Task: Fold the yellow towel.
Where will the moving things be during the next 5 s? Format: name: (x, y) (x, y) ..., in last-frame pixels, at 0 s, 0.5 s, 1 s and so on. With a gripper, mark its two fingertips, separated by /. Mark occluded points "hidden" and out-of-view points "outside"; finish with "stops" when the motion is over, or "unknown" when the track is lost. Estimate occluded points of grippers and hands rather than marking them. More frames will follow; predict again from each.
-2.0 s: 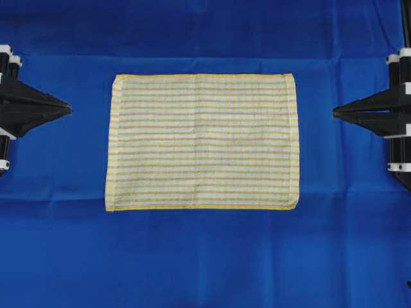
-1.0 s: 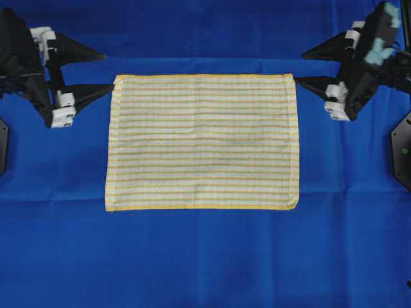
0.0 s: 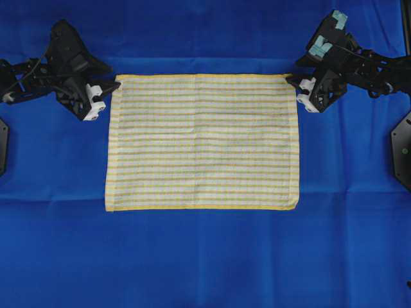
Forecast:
yellow striped towel: (203, 142) (203, 139) (203, 135) (204, 135) (204, 144) (203, 159) (203, 166) stops
robot's left gripper: (111, 68)/(120, 84) (117, 78)/(118, 81) (114, 71)/(116, 74) (114, 69)/(115, 73) (112, 103)/(113, 106) (107, 150)/(107, 154) (104, 172)/(104, 176) (112, 178)/(112, 182) (112, 155)/(111, 188) (118, 129)/(120, 162) (119, 124)/(125, 153)
robot's right gripper: (288, 81)/(303, 63) (293, 75)/(296, 71) (294, 65)/(297, 61) (296, 66)/(299, 62) (297, 91)/(299, 86) (298, 138)/(299, 133) (303, 161)/(304, 156) (305, 170)/(306, 164) (299, 187)/(301, 155) (294, 161)/(301, 128) (289, 145)/(301, 115)

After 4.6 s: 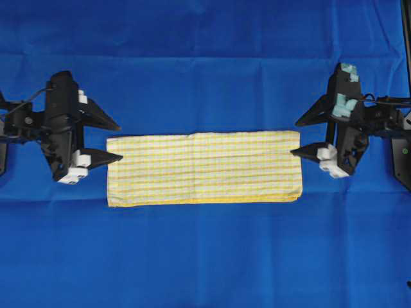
yellow striped towel: (204, 168) (204, 168) (204, 168) (205, 155) (205, 139) (206, 125) (214, 120) (233, 113) (253, 114) (267, 114) (254, 112)
robot's left gripper: (120, 127)/(122, 160) (118, 125)/(124, 154) (118, 138)/(119, 142) (114, 138)/(114, 142) (119, 123)/(120, 127) (118, 115)/(118, 119) (149, 162)/(149, 166) (207, 193)/(207, 197) (258, 206)/(258, 210) (293, 208)/(293, 213) (287, 207)/(287, 211)
robot's right gripper: (293, 155)/(302, 123) (288, 145)/(300, 116) (290, 141)/(294, 129) (289, 137)/(291, 132) (301, 126)/(302, 120) (307, 119)/(308, 113) (293, 70)/(295, 65) (276, 35)/(279, 30) (266, 16)/(269, 11) (267, 13)/(270, 9) (264, 13)/(268, 8)

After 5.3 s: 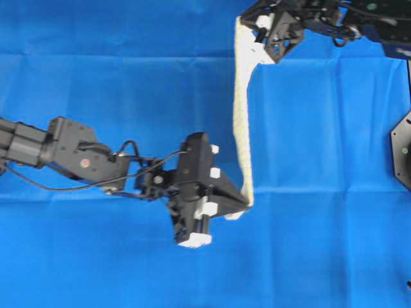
yellow striped towel: (243, 110) (222, 122) (215, 125) (211, 128) (207, 130) (207, 130) (207, 130) (207, 130) (207, 128) (206, 125) (206, 121)
robot's left gripper: (257, 207)/(257, 212) (214, 205)/(214, 209) (212, 200)/(212, 204) (200, 179)/(202, 216) (172, 135)/(177, 171) (170, 94)/(179, 128) (170, 53)/(183, 85) (171, 28)/(188, 53) (183, 33)/(191, 43) (187, 38)/(189, 41) (186, 34)/(188, 37)
robot's right gripper: (242, 18)/(246, 14) (209, 29)/(212, 25) (206, 38)/(209, 32) (198, 52)/(214, 20) (225, 48)/(242, 17) (248, 59)/(265, 27) (241, 50)/(261, 24) (228, 51)/(249, 30) (233, 50)/(247, 38) (235, 46)/(239, 43) (231, 36)/(235, 32)

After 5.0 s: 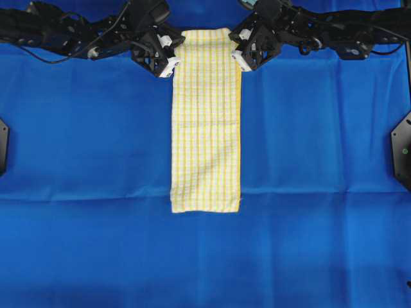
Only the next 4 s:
yellow striped towel: (206, 121) (207, 131) (207, 141) (207, 151) (207, 160) stops
robot's left gripper: (186, 33)/(188, 36) (190, 28)/(192, 32) (190, 77)/(192, 81) (180, 146)/(181, 151) (181, 178)/(181, 183) (181, 181)/(181, 185) (180, 181)/(180, 189) (176, 151)/(176, 185) (143, 142)/(140, 177)
robot's right gripper: (231, 35)/(235, 31) (233, 27)/(237, 23) (234, 69)/(237, 64) (236, 130)/(238, 124) (235, 157)/(237, 151) (235, 164)/(237, 158) (235, 169)/(236, 162) (228, 181)/(234, 146) (269, 171)/(270, 131)

